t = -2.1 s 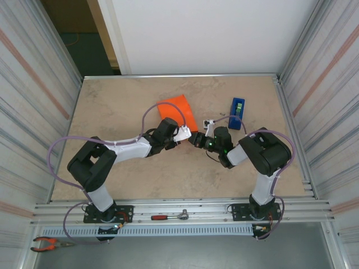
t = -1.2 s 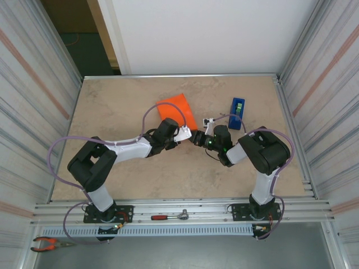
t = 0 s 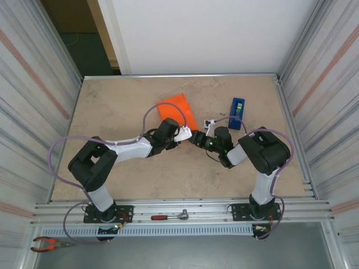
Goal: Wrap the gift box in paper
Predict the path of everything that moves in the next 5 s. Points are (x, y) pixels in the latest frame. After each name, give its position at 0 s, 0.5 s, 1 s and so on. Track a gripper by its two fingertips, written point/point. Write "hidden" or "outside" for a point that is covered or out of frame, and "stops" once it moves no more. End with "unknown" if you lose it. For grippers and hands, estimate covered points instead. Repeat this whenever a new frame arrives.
robot's right gripper: (186, 134)/(189, 135) (186, 132)/(189, 133) (185, 133)/(189, 135) (185, 133)/(188, 135) (185, 132)/(189, 136) (191, 134)/(195, 138) (194, 138)/(194, 138) (188, 138)/(188, 138) (186, 135)/(186, 135) (187, 140)/(187, 140) (183, 139)/(183, 139)

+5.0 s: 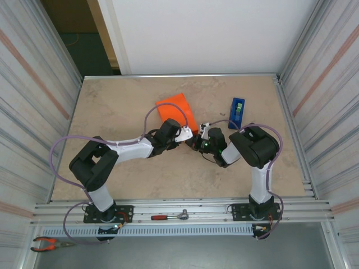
robot's left gripper: (175, 130)/(178, 137) (175, 130)/(178, 137) (175, 130)/(178, 137) (175, 130)/(178, 137) (175, 130)/(178, 137) (175, 129)/(178, 137) (172, 125)/(177, 134) (157, 111)/(167, 119) (146, 110)/(161, 118) (139, 110)/(157, 114) (139, 103)/(152, 97)
robot's right gripper: (184, 139)/(184, 139) (187, 135)/(187, 135) (188, 133)/(188, 133) (188, 127)/(188, 127) (186, 125)/(186, 125) (185, 125)/(185, 125) (185, 126)/(185, 126) (187, 121)/(187, 121) (186, 123)/(186, 123) (187, 126)/(187, 126) (190, 116)/(201, 119)

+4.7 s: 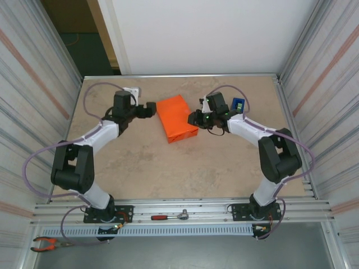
orange paper-wrapped gift box: (177, 119) (177, 119) (177, 119) (178, 120) (183, 126) (185, 126) (186, 127) (186, 127) (187, 128) (187, 125) (187, 121)
robot's left gripper: (136, 105)/(153, 105) (146, 111)/(158, 104) (154, 108)/(163, 101) (158, 109)/(164, 105) (171, 113)/(177, 110) (157, 114)/(167, 109) (162, 111)/(172, 106) (164, 114)/(173, 108) (169, 117)/(175, 113) (175, 109)/(175, 109) (179, 101)/(179, 101)
robot's right gripper: (188, 120)/(191, 122) (195, 125)/(206, 129) (201, 128)/(212, 133) (204, 132)/(214, 137) (200, 138)/(210, 143) (200, 145)/(210, 150) (200, 146)/(204, 148) (192, 147)/(192, 147) (197, 143)/(197, 143) (212, 129)/(217, 132) (207, 118)/(217, 124)

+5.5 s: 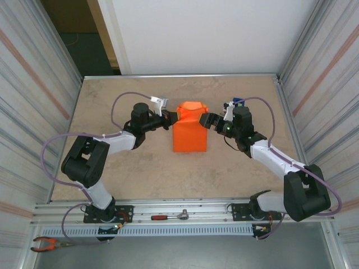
orange paper-wrapped gift box: (190, 128) (190, 130) (190, 133) (190, 134) (190, 134) (187, 138) (187, 139) (186, 141) stops
robot's left gripper: (180, 113)/(180, 113) (180, 120)/(180, 120) (166, 115)/(177, 121) (170, 125)/(185, 134) (167, 122)/(184, 128) (164, 120)/(181, 124) (164, 122)/(181, 126) (161, 126)/(177, 129) (154, 127)/(173, 131) (163, 118)/(178, 124) (172, 120)/(178, 123)
robot's right gripper: (200, 117)/(213, 122) (197, 119)/(211, 123) (197, 125)/(210, 128) (197, 127)/(210, 130) (197, 122)/(212, 126) (200, 121)/(216, 124) (194, 130)/(210, 131) (190, 131)/(202, 131) (188, 127)/(199, 126) (188, 127)/(199, 126) (190, 122)/(207, 121)

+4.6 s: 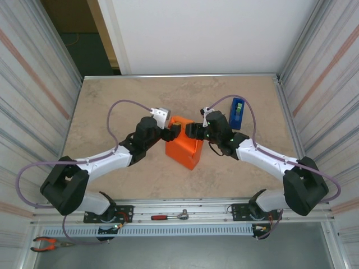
orange paper-wrapped gift box: (184, 142) (184, 141) (183, 135) (184, 133) stops
robot's left gripper: (165, 118)/(179, 123) (171, 120)/(176, 121) (162, 121)/(167, 121) (160, 122)/(171, 122) (149, 106)/(166, 107) (164, 122)/(179, 126) (165, 121)/(180, 124) (166, 122)/(180, 124) stops
robot's right gripper: (188, 126)/(199, 126) (191, 120)/(208, 120) (191, 129)/(209, 130) (195, 127)/(207, 128) (195, 126)/(206, 127) (195, 127)/(206, 127) (198, 125)/(209, 126) (201, 122)/(201, 122) (198, 117)/(213, 119) (199, 125)/(205, 126) (201, 122)/(201, 122)

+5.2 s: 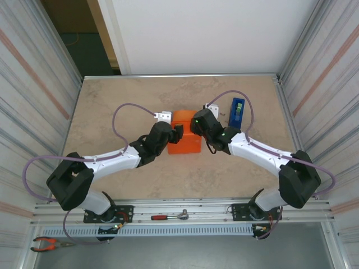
robot's right gripper: (196, 121)/(206, 123) (200, 122)/(201, 122) (200, 121)/(201, 122) (197, 121)/(209, 124) (196, 122)/(207, 125) (199, 123)/(202, 123) (198, 119)/(201, 120) (198, 119)/(206, 120) (199, 117)/(206, 118) (196, 115)/(206, 116) (192, 114)/(212, 117)

